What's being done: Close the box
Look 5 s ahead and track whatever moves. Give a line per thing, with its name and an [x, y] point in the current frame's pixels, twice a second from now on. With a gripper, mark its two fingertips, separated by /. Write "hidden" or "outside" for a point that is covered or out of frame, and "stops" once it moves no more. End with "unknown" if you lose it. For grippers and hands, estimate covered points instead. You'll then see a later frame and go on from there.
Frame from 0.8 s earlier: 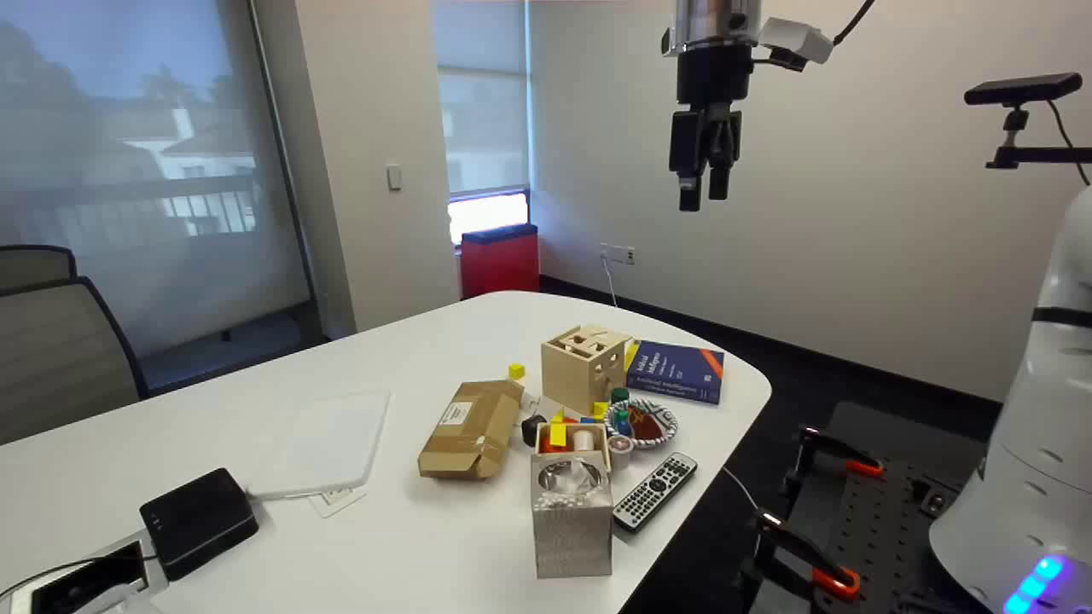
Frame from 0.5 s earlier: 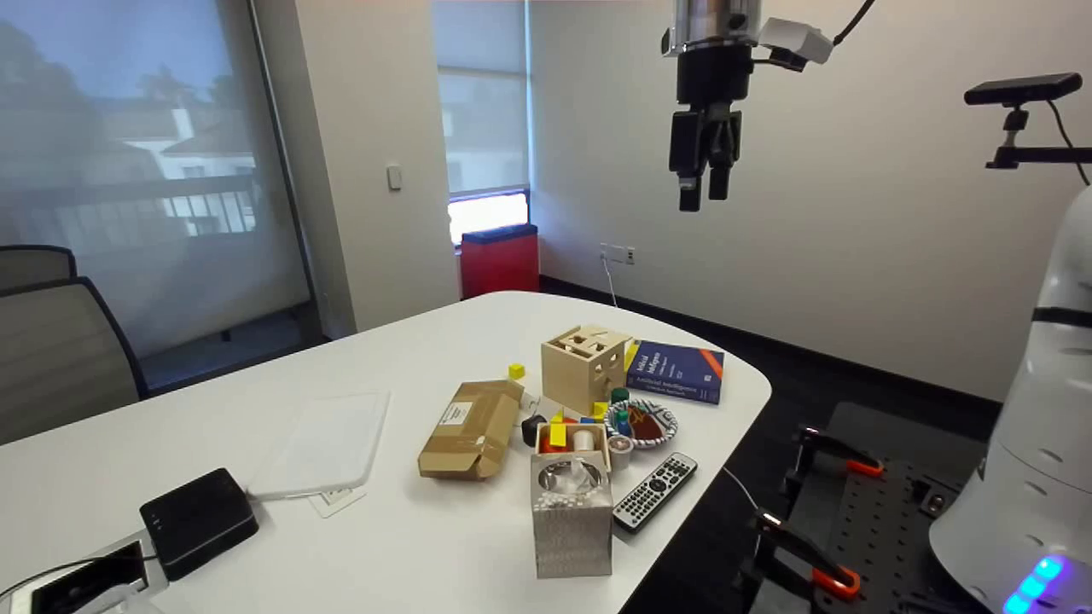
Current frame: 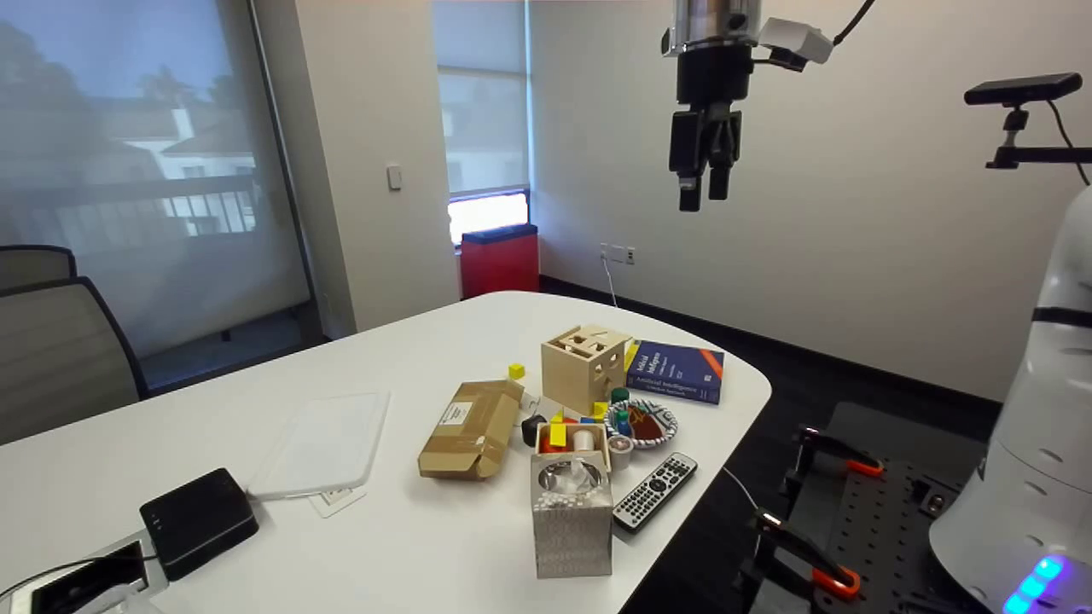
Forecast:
gripper: [714, 200]/[689, 210] [716, 188]/[692, 198] [697, 189]/[673, 197] [675, 225]/[652, 231] [666, 275]/[644, 282] [648, 298]/[627, 304] [648, 308]/[625, 313] [647, 321]/[623, 326] [645, 323]/[620, 329] [636, 328]/[610, 333] [620, 331]/[595, 335]

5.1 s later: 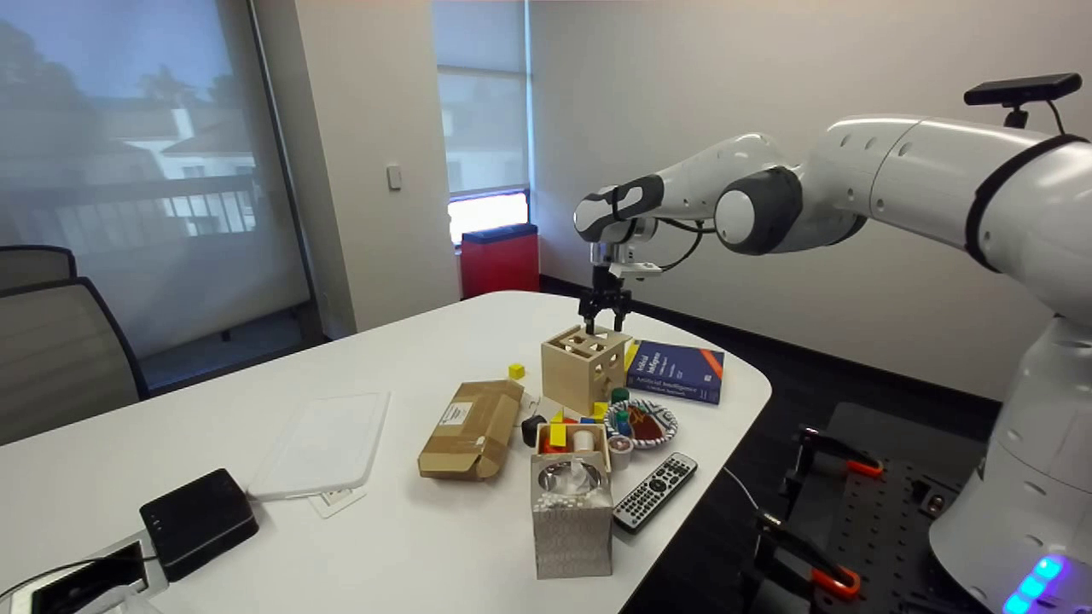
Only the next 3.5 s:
gripper: [617, 331]/[591, 334] [610, 330]/[585, 333] [610, 330]/[584, 332] [615, 328]/[590, 330] [616, 333]/[590, 336] [607, 335]/[582, 337] [596, 338]/[571, 340] [595, 333]/[569, 336]

